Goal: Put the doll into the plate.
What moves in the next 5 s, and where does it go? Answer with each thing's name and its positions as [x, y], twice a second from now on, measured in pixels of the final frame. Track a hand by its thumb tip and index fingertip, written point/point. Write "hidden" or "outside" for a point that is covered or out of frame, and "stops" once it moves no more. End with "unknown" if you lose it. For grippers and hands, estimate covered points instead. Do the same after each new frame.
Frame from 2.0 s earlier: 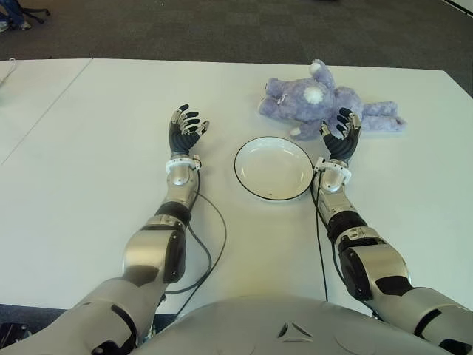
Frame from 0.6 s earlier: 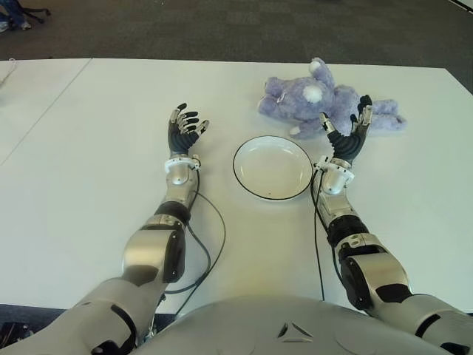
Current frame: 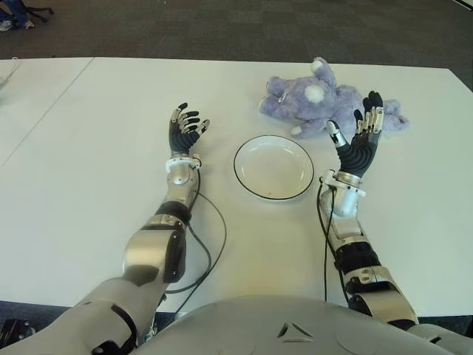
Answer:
right robot hand: [330, 122]/[377, 93] [349, 145]/[392, 110] [361, 165]/[393, 130] [372, 179]/[396, 145] [380, 181]/[403, 151] [383, 177]/[408, 145] [397, 156]/[422, 122] [424, 114]/[445, 78] [451, 72]/[468, 35] [442, 55]/[472, 13] [413, 62]/[452, 15]

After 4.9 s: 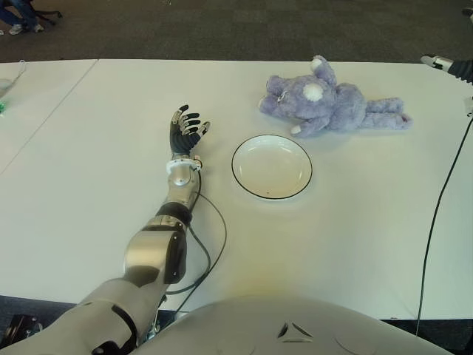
right robot hand: [422, 59]/[463, 11] [375, 74]/[408, 30] [349, 97]/[368, 61] [346, 100]/[363, 68] [346, 102]/[359, 72] [345, 104]/[356, 75] [338, 107]/[350, 79] [331, 109]/[343, 83] [325, 112]/[337, 87] [325, 113]/[335, 91] [325, 113]/[334, 95]

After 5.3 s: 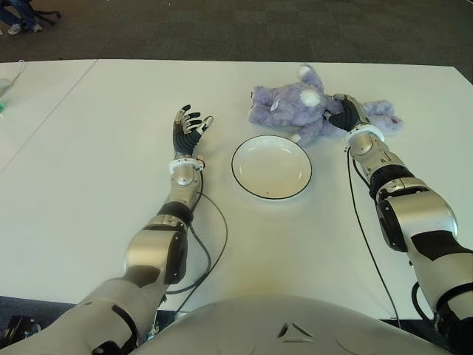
purple plush bunny doll: [320, 109] [325, 110] [329, 111] [335, 112] [350, 116] [362, 127] [360, 134] [349, 141] [337, 151] [332, 155] [331, 155]
white plate with dark rim: [273, 168] [273, 168] [273, 168] [273, 168] [273, 168] [273, 168] [272, 168] [260, 177] [248, 189] [245, 195] [245, 195]
right robot hand: [324, 114]/[333, 97] [330, 114]/[338, 97] [336, 113]/[343, 96] [344, 114]/[350, 97] [362, 119]/[366, 101] [381, 133]/[381, 111] [382, 141]/[382, 118] [372, 147]/[369, 125] [364, 155]/[357, 132] [360, 159]/[352, 135] [359, 159]/[352, 135]

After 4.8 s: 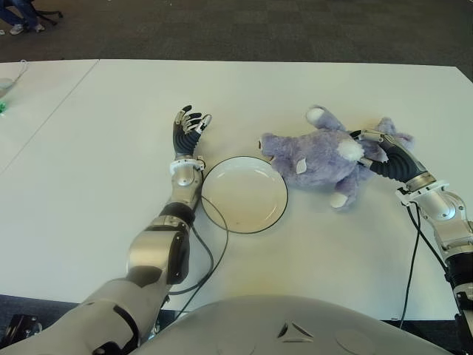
purple plush bunny doll: [331, 155] [332, 155] [332, 156] [333, 156] [333, 153] [332, 152] [330, 153] [327, 150] [325, 145] [325, 144] [329, 139]
right robot hand: [359, 159]/[351, 135] [356, 160]/[350, 133] [350, 162]/[347, 129] [343, 163]/[343, 125] [342, 162]/[341, 124] [341, 164]/[341, 126] [335, 167]/[335, 131] [329, 162]/[332, 131] [324, 153]/[330, 127] [324, 150]/[332, 125] [332, 143]/[340, 117]

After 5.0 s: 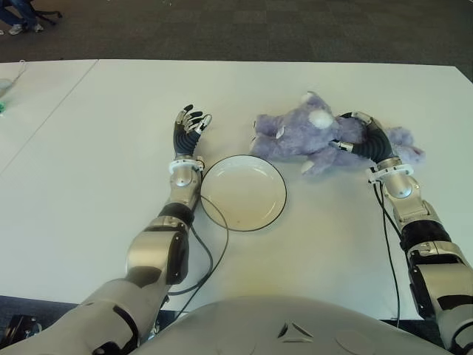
purple plush bunny doll: [330, 138] [326, 138] [323, 138] [321, 138] [321, 138] [321, 138] [321, 138] [321, 138] [324, 137] [331, 136] [339, 135]
right robot hand: [333, 143]/[341, 116] [344, 120]/[349, 98] [355, 97]/[357, 79] [353, 100]/[352, 81] [342, 120]/[339, 96] [331, 140]/[326, 112] [328, 148]/[321, 117] [326, 154]/[317, 120] [327, 158]/[320, 120] [334, 156]/[328, 117] [357, 143]/[355, 102]

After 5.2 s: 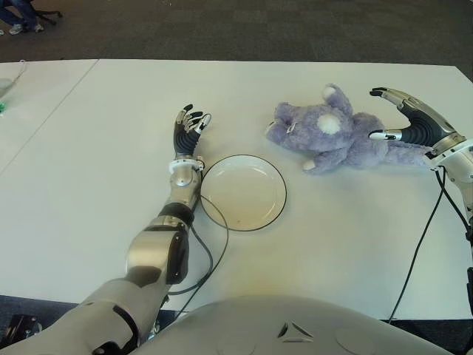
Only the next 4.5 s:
purple plush bunny doll: [342, 135] [342, 135] [342, 135] [342, 135] [339, 130] [340, 127] [341, 124] [346, 122] [357, 121] [368, 121]
right robot hand: [370, 135]/[370, 92] [374, 131]/[380, 89] [378, 126]/[389, 85] [378, 131]/[389, 98] [362, 137]/[377, 118] [359, 134]/[376, 116] [356, 132]/[375, 114] [359, 129]/[380, 115] [371, 126]/[392, 120] [383, 124]/[404, 125]

